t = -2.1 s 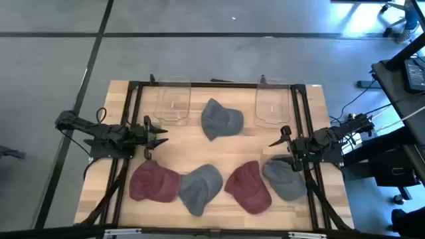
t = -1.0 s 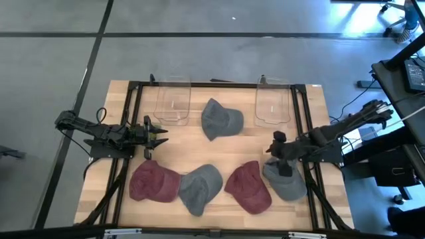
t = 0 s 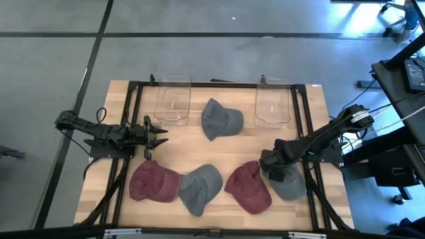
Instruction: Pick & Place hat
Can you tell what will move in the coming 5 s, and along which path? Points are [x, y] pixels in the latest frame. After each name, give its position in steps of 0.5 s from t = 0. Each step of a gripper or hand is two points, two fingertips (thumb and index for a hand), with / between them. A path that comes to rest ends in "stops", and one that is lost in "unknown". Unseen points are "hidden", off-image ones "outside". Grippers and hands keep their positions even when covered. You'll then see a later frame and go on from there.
gray baseball cap: [284, 178] [279, 174] [275, 162] [271, 115] [282, 89] [271, 88] stops
robot's right gripper: [275, 166]/[276, 158] [276, 164]/[276, 163] [269, 148]/[269, 148] [275, 99]/[275, 99] [288, 80]/[289, 80] [277, 76]/[278, 76] [285, 73]/[285, 72] [273, 72]/[273, 72] [271, 77]/[275, 73] [273, 77]/[282, 70] [246, 132]/[247, 121]

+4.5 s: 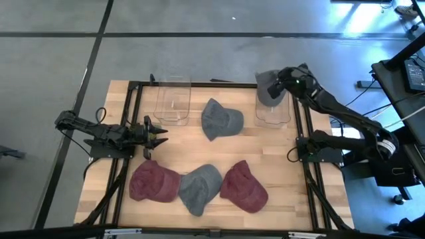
maroon baseball cap: [244, 188] [244, 188] [244, 188] [244, 188] [244, 188] [244, 188] [244, 189] [230, 157] [220, 149] [218, 149] [215, 149]
robot's left gripper: [168, 132]/[169, 139] [168, 129]/[168, 135] [171, 128]/[171, 133] [172, 129]/[172, 136] [171, 129]/[172, 137] [172, 129]/[172, 137] [172, 131]/[172, 139] [182, 131]/[183, 139] [207, 137]/[208, 146] [210, 141]/[212, 148] [212, 146]/[212, 146]
robot's right gripper: [273, 77]/[282, 70] [246, 132]/[247, 121] [241, 146]/[242, 135] [241, 148]/[241, 137] [244, 162]/[243, 151] [240, 172]/[239, 162] [242, 169]/[242, 168] [232, 147]/[232, 146] [223, 144]/[223, 144] stops

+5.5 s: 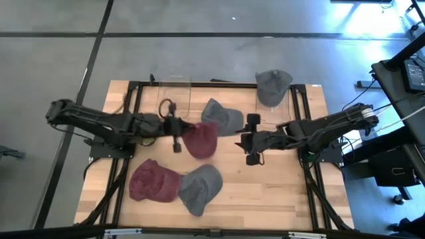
maroon baseball cap: [200, 139] [181, 101] [180, 90] [180, 85] [175, 82] stops
human hand: outside outside [141, 233]/[130, 236] [139, 229]/[130, 230] [131, 227]/[126, 225] outside outside outside outside outside outside
robot's left gripper: [197, 126]/[197, 126] [179, 88]/[179, 88] [179, 78]/[179, 78] [183, 72]/[183, 73] [176, 67]/[176, 68] [172, 66]/[172, 68] [170, 60]/[172, 67] [162, 56]/[167, 64] [180, 96]/[182, 104] [190, 121]/[193, 129] [191, 128]/[193, 136]
robot's right gripper: [236, 143]/[236, 132] [241, 141]/[242, 130] [240, 141]/[241, 130] [240, 141]/[241, 129] [240, 141]/[241, 129] [240, 141]/[241, 129] [240, 141]/[241, 129] [240, 141]/[241, 129] [238, 141]/[240, 130] [232, 137]/[237, 127] [227, 127]/[231, 118]

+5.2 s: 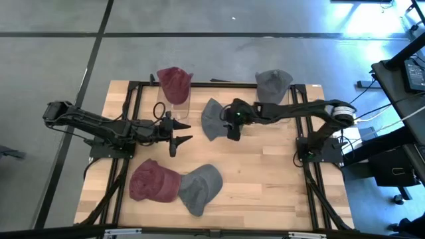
gray baseball cap: [221, 120] [220, 121] [221, 121] [225, 118] [228, 119] [227, 123] [225, 127] [216, 139] [210, 152] [208, 160] [206, 164]
robot's left gripper: [191, 127]/[193, 136] [191, 127]/[193, 135] [191, 127]/[193, 135] [192, 127]/[193, 135] [198, 121]/[201, 126] [206, 123]/[208, 129] [208, 123]/[209, 129] [209, 131]/[209, 131] [212, 147]/[212, 147] [209, 157]/[209, 157] [207, 163]/[207, 163]
robot's right gripper: [224, 127]/[225, 117] [221, 130]/[222, 121] [222, 126]/[222, 126] [224, 125]/[224, 125] [231, 123]/[231, 123] [230, 131]/[230, 131] [225, 133]/[225, 133] [223, 141]/[223, 140] [230, 147]/[231, 136] [225, 157]/[222, 143] [218, 163]/[212, 149]

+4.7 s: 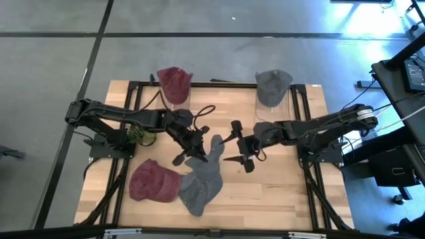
gray baseball cap: [207, 161] [207, 165] [210, 169] [211, 169] [215, 163] [245, 114] [265, 93] [271, 92] [272, 92] stops
robot's left gripper: [208, 161]/[208, 161] [207, 164]/[207, 164] [206, 161]/[206, 161] [209, 156]/[209, 157] [207, 152]/[204, 157] [206, 150]/[203, 155] [207, 144]/[205, 150] [207, 142]/[205, 148] stops
robot's right gripper: [223, 159]/[219, 144] [216, 163]/[210, 149] [218, 167]/[214, 158] [216, 161]/[216, 160] [220, 152]/[220, 152] [252, 100]/[252, 100] [268, 86]/[268, 86] [270, 82]/[270, 81] [273, 83]/[273, 80] [280, 77]/[282, 70] [279, 84]/[281, 77]

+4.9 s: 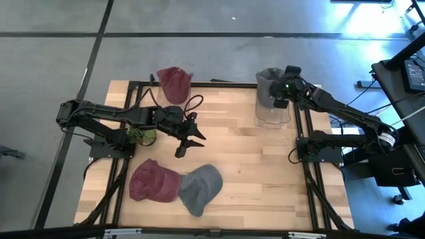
maroon baseball cap: [154, 182] [154, 182] [154, 182] [154, 182] [154, 182] [154, 182] [154, 182] [155, 182] [160, 182] [170, 173] [179, 139]
gray baseball cap: [200, 189] [200, 189] [200, 189] [200, 189] [200, 189] [200, 189] [200, 189] [200, 189] [203, 190] [208, 192] [208, 192]
robot's left gripper: [205, 140]/[204, 146] [204, 141]/[203, 146] [203, 141]/[202, 147] [186, 157]/[187, 162] [148, 168]/[154, 171] [139, 171]/[148, 174] [130, 175]/[141, 177] [132, 176]/[142, 178] [142, 178]/[142, 178] [155, 166]/[155, 166] [174, 126]/[174, 126]
robot's right gripper: [278, 85]/[280, 78] [277, 92]/[279, 85] [277, 92]/[280, 85] [249, 125]/[249, 117] [237, 131]/[238, 124] stops

